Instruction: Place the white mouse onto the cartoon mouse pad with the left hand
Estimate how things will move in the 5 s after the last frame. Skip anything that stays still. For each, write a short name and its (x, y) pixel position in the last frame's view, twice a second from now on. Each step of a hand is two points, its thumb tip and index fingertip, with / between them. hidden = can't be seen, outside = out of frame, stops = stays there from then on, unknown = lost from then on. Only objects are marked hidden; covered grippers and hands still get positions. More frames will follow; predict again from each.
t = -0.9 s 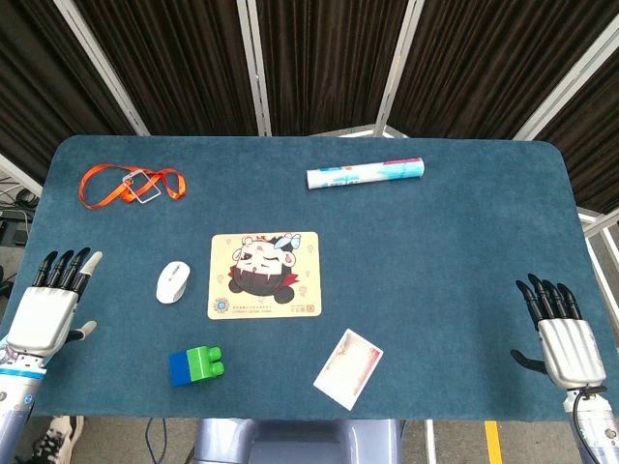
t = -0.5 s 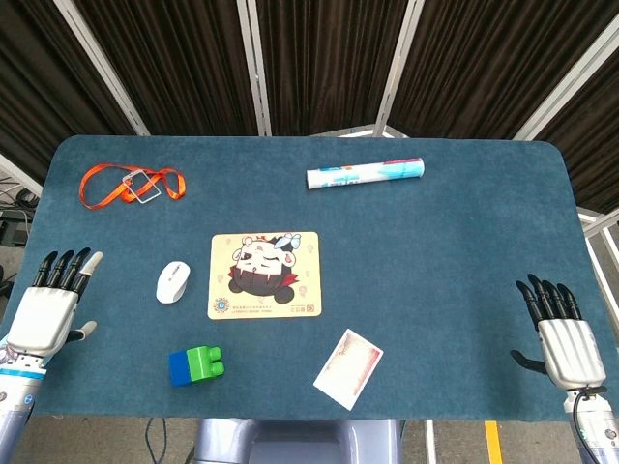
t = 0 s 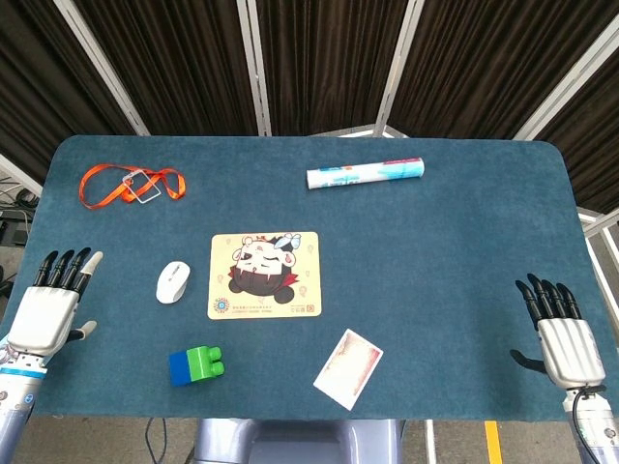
left robot hand: (94, 324)/(101, 254) (95, 324)/(102, 254) (98, 320)/(111, 253) (115, 302)/(152, 245) (152, 276)/(188, 255) (161, 278)/(192, 262) (163, 277)/(197, 260) (167, 282)/(206, 265) (166, 285)/(202, 276) (165, 285)/(199, 280) (164, 283)/(198, 278)
right robot hand: (511, 351)/(516, 281) (512, 352)/(517, 281) (512, 352)/(517, 281) (512, 351)/(517, 281) (512, 351)/(518, 281) (514, 352)/(519, 281) (518, 354)/(526, 283) (522, 356)/(534, 286) (526, 358)/(540, 287) stops

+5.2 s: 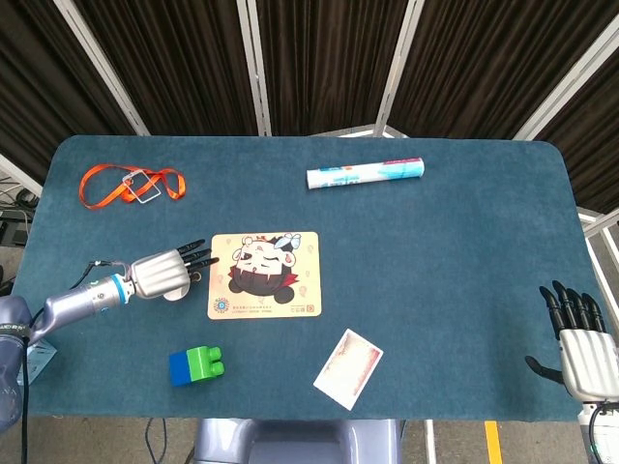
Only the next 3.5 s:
white computer mouse: (177, 278) (197, 265) (238, 268) (260, 269) stops
left robot hand: (163, 282)/(197, 277) (184, 271)/(219, 267) (222, 275)/(257, 272) (245, 276)/(280, 274) (252, 276)/(294, 270) (229, 278)/(273, 255) (153, 294)/(181, 245) (100, 312)/(109, 252)
right robot hand: (526, 358)/(541, 287) (526, 358)/(540, 287) (525, 358)/(539, 287) (524, 358)/(538, 287) (524, 357)/(538, 286) (523, 356)/(536, 286) (520, 355)/(530, 284) (516, 353)/(523, 283)

